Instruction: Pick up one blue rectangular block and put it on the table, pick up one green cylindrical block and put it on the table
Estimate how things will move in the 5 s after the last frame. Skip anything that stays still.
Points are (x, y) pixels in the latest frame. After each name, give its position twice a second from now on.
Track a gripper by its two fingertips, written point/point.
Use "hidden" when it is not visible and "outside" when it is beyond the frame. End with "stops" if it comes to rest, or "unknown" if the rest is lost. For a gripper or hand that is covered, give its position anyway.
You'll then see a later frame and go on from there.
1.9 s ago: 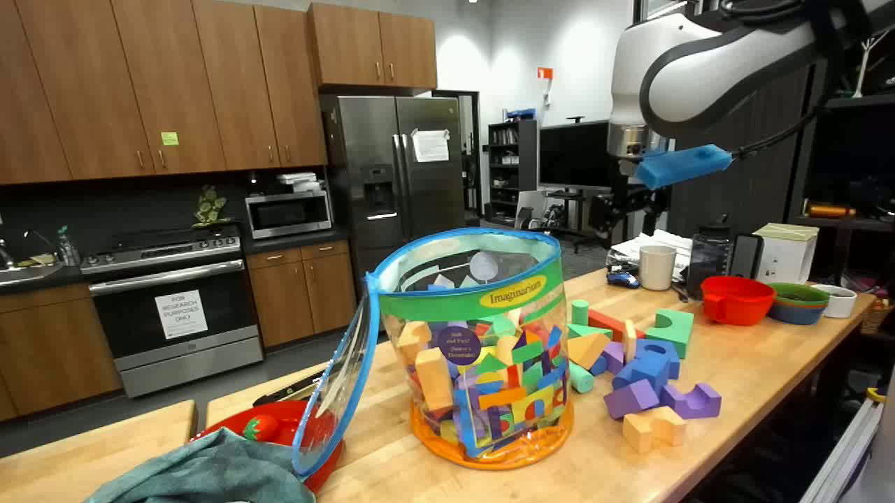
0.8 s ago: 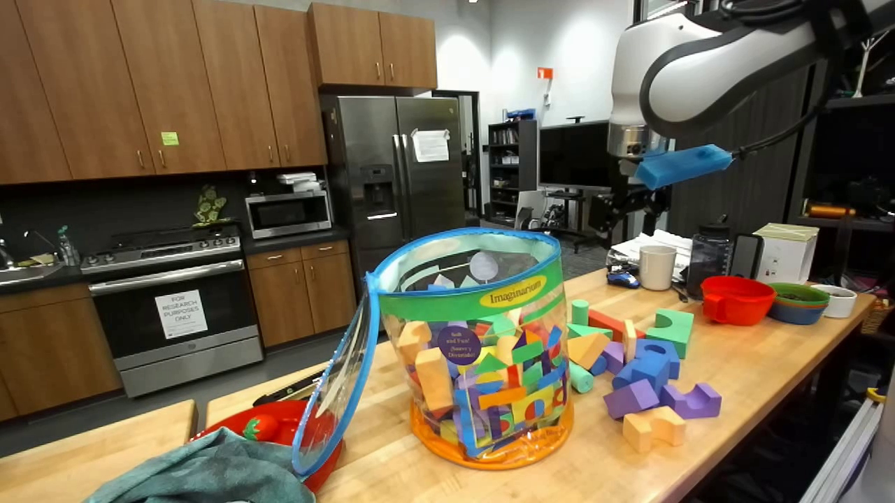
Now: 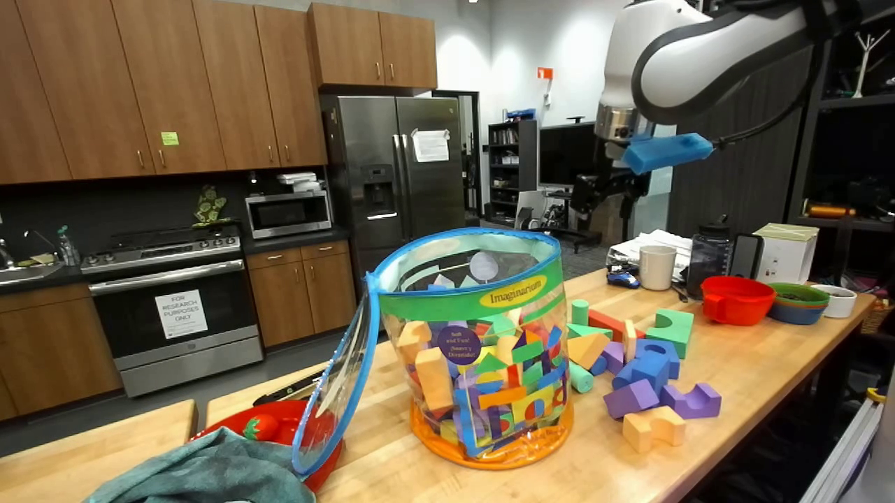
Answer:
gripper: (621, 219)/(585, 229) (536, 170)/(505, 175) (477, 175)/(447, 178) (475, 168)/(444, 170) (486, 181)/(451, 178) (508, 225)/(467, 223) (499, 256)/(462, 258) (479, 280)/(455, 292) (469, 291)/(456, 308) (462, 312)/(448, 332) (468, 324)/(455, 347)

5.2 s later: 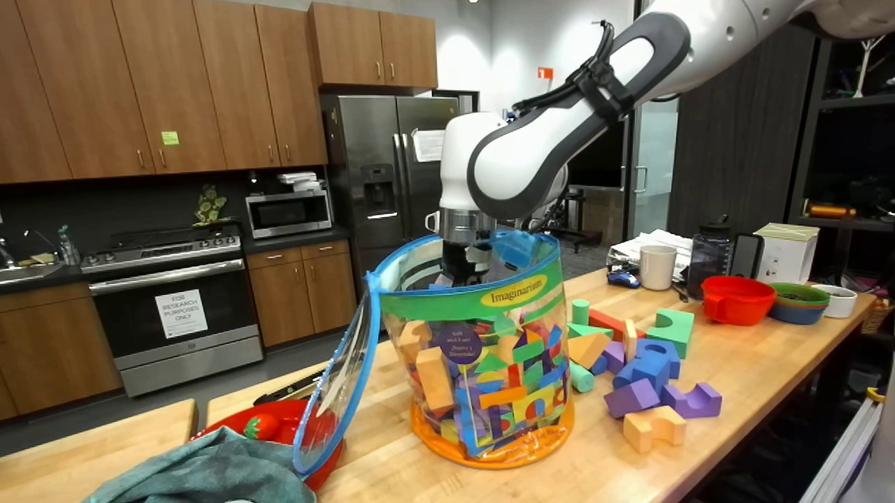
gripper: (469, 326)/(457, 349) (473, 334)/(460, 358) (481, 342)/(468, 367) (481, 346)/(470, 367) (478, 348)/(470, 363) (460, 316)/(455, 321) (448, 272)/(448, 272) (454, 270)/(443, 276) (460, 271)/(443, 281) (458, 272)/(437, 287) (460, 288)/(440, 307)

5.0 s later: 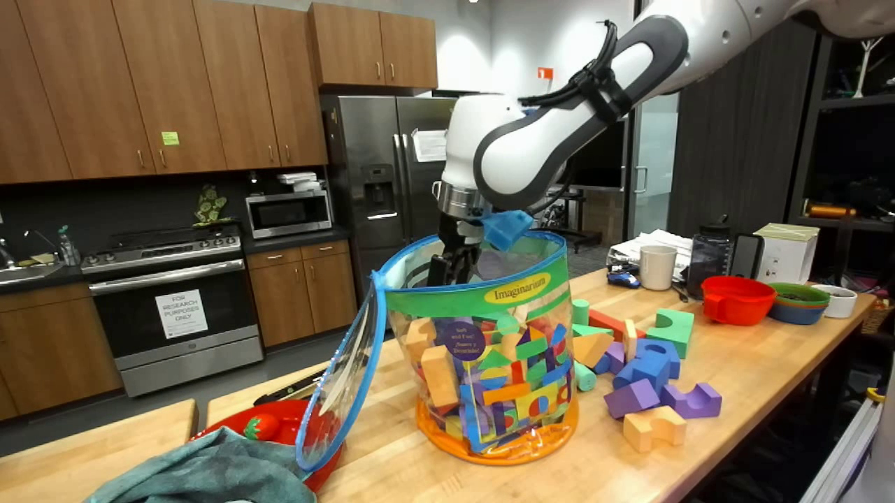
gripper: (460, 288)/(440, 307) (453, 290)/(432, 313) (452, 291)/(432, 316) (448, 297)/(435, 315) (443, 303)/(438, 309) (442, 303)/(438, 308) (447, 284)/(435, 302) (448, 270)/(433, 294) (446, 269)/(430, 293) (444, 279)/(427, 304) (450, 291)/(438, 319)

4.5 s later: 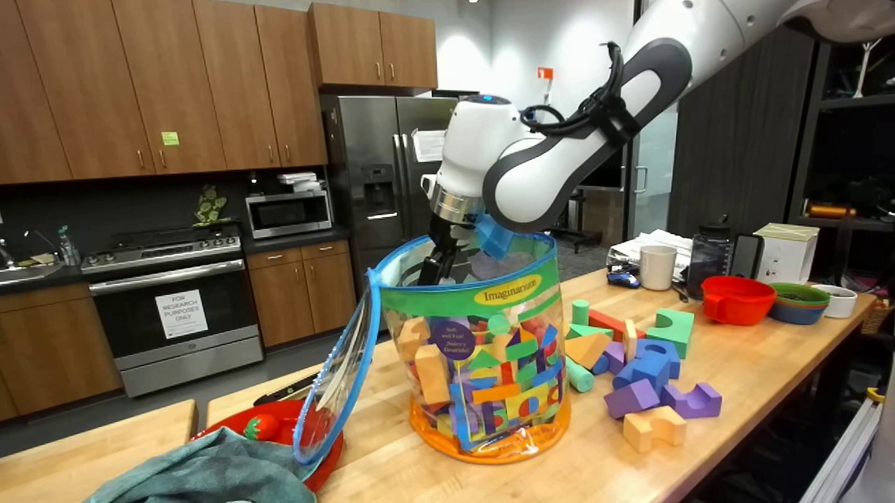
gripper: (443, 277)/(426, 301) (450, 292)/(437, 320) (449, 283)/(441, 315) (447, 292)/(439, 325) (444, 296)/(437, 321) (440, 291)/(434, 308) (426, 272)/(426, 272) (425, 256)/(425, 256) (440, 274)/(431, 282) (450, 284)/(430, 300) (445, 282)/(426, 303)

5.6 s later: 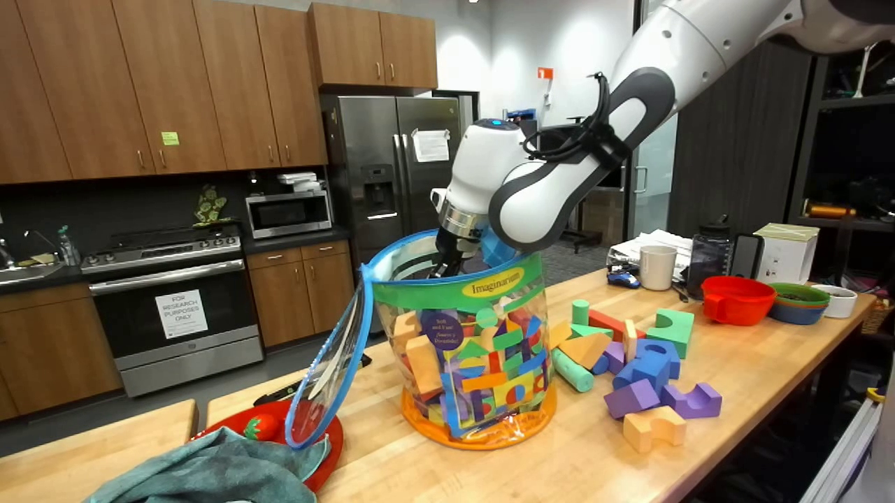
gripper: (445, 289)/(432, 307) (438, 295)/(433, 302) (435, 296)/(433, 299) (442, 286)/(433, 301) (449, 271)/(431, 294) (460, 279)/(430, 300) (466, 289)/(428, 309) (462, 292)/(421, 309) (474, 296)/(433, 314) (496, 294)/(459, 315) (508, 303)/(474, 329)

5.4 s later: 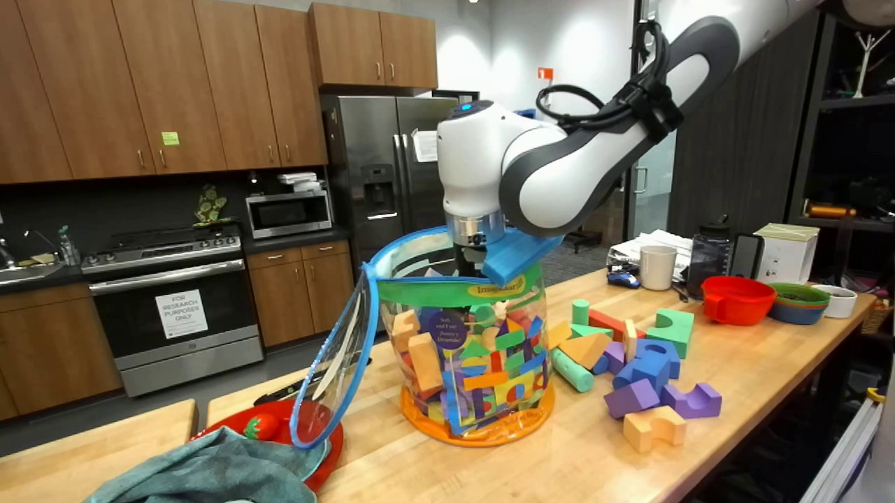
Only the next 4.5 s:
green cylindrical block: (482, 312) (483, 314) (485, 314) (483, 310) (477, 293) (457, 257) (437, 228) (443, 194) (470, 189) (488, 201)
gripper: (499, 300)/(466, 326) (498, 303)/(466, 330) (497, 308)/(470, 332) (492, 316)/(479, 328) (479, 294)/(468, 304) (459, 254)/(449, 263) (443, 224)/(432, 231) (446, 184)/(436, 190) (476, 181)/(467, 188) (511, 207)/(500, 215)

